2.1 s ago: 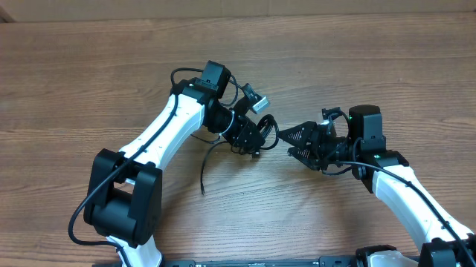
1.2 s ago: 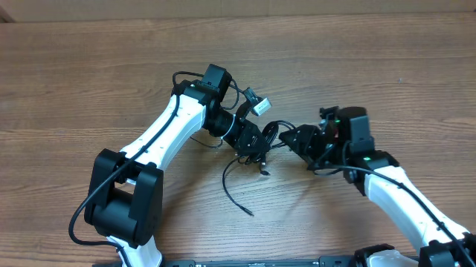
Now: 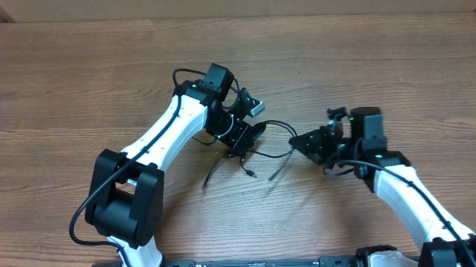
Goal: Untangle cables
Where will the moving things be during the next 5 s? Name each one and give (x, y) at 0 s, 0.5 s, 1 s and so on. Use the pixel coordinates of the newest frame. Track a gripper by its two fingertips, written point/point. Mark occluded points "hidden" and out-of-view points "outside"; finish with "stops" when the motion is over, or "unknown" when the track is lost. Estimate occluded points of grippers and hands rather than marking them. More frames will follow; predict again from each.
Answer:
tangled black cables: (254, 142) (253, 141) (254, 136) (262, 136) (271, 138) (272, 135) (278, 137) (284, 144) stops
robot's left gripper: (250, 144)/(251, 144) (242, 140)/(242, 140) (238, 136)/(238, 136) (256, 137)/(256, 137) (259, 142)/(259, 142) (250, 141)/(250, 141) (257, 149)/(259, 150) (269, 159)/(281, 170) (248, 127)/(265, 135) (241, 135)/(256, 139) (249, 150)/(259, 152)
robot's right gripper: (291, 142)/(291, 142) (304, 152)/(304, 152) (308, 145)/(325, 154) (293, 141)/(315, 145) (315, 153)/(349, 159) (341, 139)/(376, 150) (325, 142)/(358, 154) (325, 140)/(351, 157) (299, 131)/(317, 144) (279, 157)/(304, 165) (286, 165)/(306, 169)

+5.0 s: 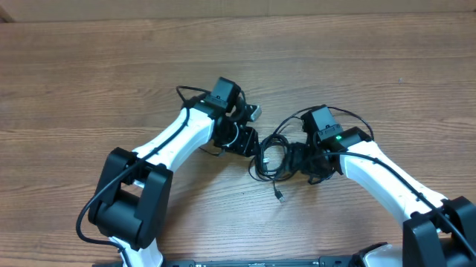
tangled black cables: (286, 145) (287, 146) (288, 146) (288, 146) (288, 146) (288, 146) (291, 145) (296, 142) (290, 143) (282, 145) (282, 145)
robot's left gripper: (249, 150)/(259, 152) (260, 146)/(266, 148) (262, 153)/(267, 154) (261, 154)/(267, 155) (261, 157)/(269, 158) (262, 158)/(268, 158) (266, 158)/(267, 157) (278, 149)/(278, 149) (262, 128)/(263, 128) (230, 144)/(237, 143) (230, 135)/(241, 133)
robot's right gripper: (286, 165)/(306, 169) (288, 168)/(307, 172) (288, 168)/(307, 172) (288, 168)/(307, 172) (288, 168)/(307, 172) (289, 169)/(306, 173) (292, 172)/(310, 176) (291, 172)/(312, 177) (287, 172)/(309, 176) (287, 173)/(308, 176) (272, 165)/(292, 167)

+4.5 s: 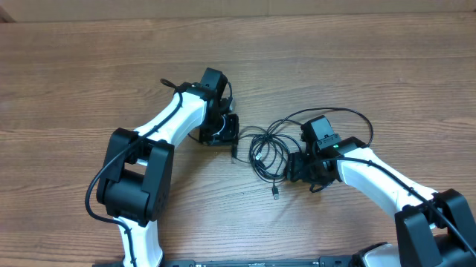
robot's left gripper: (230, 144)/(237, 143) (230, 135)/(241, 133) (241, 135)/(250, 136) (241, 131)/(251, 133) (240, 135)/(248, 137) (244, 138)/(244, 138) (255, 141)/(255, 141) (259, 129)/(259, 128) (265, 124)/(265, 124) stops
robot's right gripper: (287, 173)/(308, 176) (272, 165)/(292, 167) (278, 166)/(298, 168) (279, 165)/(298, 166) (278, 165)/(298, 166) (278, 164)/(298, 165) (281, 164)/(296, 165) (267, 156)/(291, 158) (263, 158)/(287, 160) (263, 160)/(277, 162) (256, 153)/(279, 152)

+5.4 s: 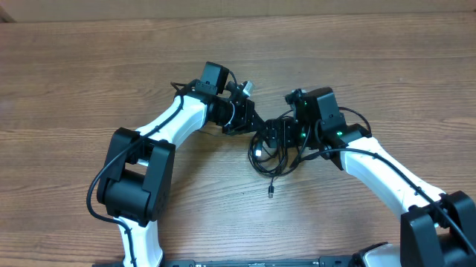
tangled black cables: (280, 142) (281, 142) (281, 143) (281, 143) (279, 150) (278, 151) stops
robot's left gripper: (266, 127)/(266, 127) (265, 127)/(265, 127) (265, 127)/(265, 127) (266, 125)/(266, 125) (266, 121)/(266, 121) (236, 126)/(236, 126) (213, 140)/(228, 137) (223, 147)/(240, 145) (238, 154)/(261, 155) (233, 143)/(254, 145) (248, 156)/(263, 156)
robot's right gripper: (259, 131)/(286, 127) (246, 158)/(271, 153) (243, 165)/(265, 158) (241, 162)/(263, 154) (232, 182)/(254, 172) (238, 176)/(261, 170) (244, 152)/(252, 150) (290, 156)/(296, 156) (316, 149)/(321, 150) stops

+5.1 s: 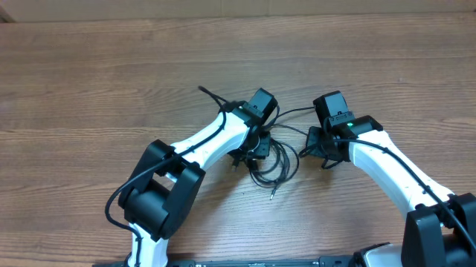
tangled black cables: (275, 152) (273, 140) (269, 125) (266, 130) (263, 136) (261, 141) (260, 142) (260, 140) (260, 136) stops
robot's left gripper: (250, 154)/(259, 155) (253, 134)/(253, 134) (258, 94)/(258, 94) (242, 96)/(244, 97) (222, 97)/(232, 100) (230, 124)/(237, 125) (241, 148)/(245, 148) (242, 155)/(248, 154) (247, 148)/(253, 147) (252, 150)/(259, 149) (255, 149)/(256, 148)
robot's right gripper: (315, 147)/(323, 148) (281, 154)/(307, 157) (275, 150)/(304, 152) (295, 146)/(328, 152) (309, 146)/(344, 152) (305, 146)/(340, 154) (293, 150)/(326, 156) (286, 151)/(318, 156) (285, 150)/(317, 156) (281, 154)/(311, 158) (280, 157)/(309, 160)

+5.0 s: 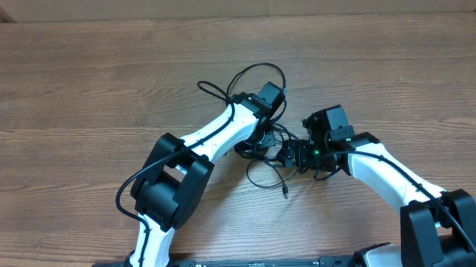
robot's left gripper: (255, 149)/(256, 148) (265, 151)/(265, 151) (260, 101)/(260, 101) (214, 85)/(215, 85) (200, 104)/(211, 103) (231, 140)/(235, 140) (252, 168)/(260, 169) (238, 157)/(240, 157) (233, 154)/(234, 154) (247, 158)/(257, 161) (249, 163)/(262, 166)
robot's right gripper: (280, 157)/(309, 160) (288, 152)/(319, 156) (290, 151)/(321, 156) (291, 151)/(322, 156) (291, 151)/(322, 156) (292, 152)/(323, 159) (292, 152)/(323, 159) (301, 154)/(313, 156) (288, 148)/(295, 149) (293, 165)/(301, 167) (303, 165)/(312, 167)

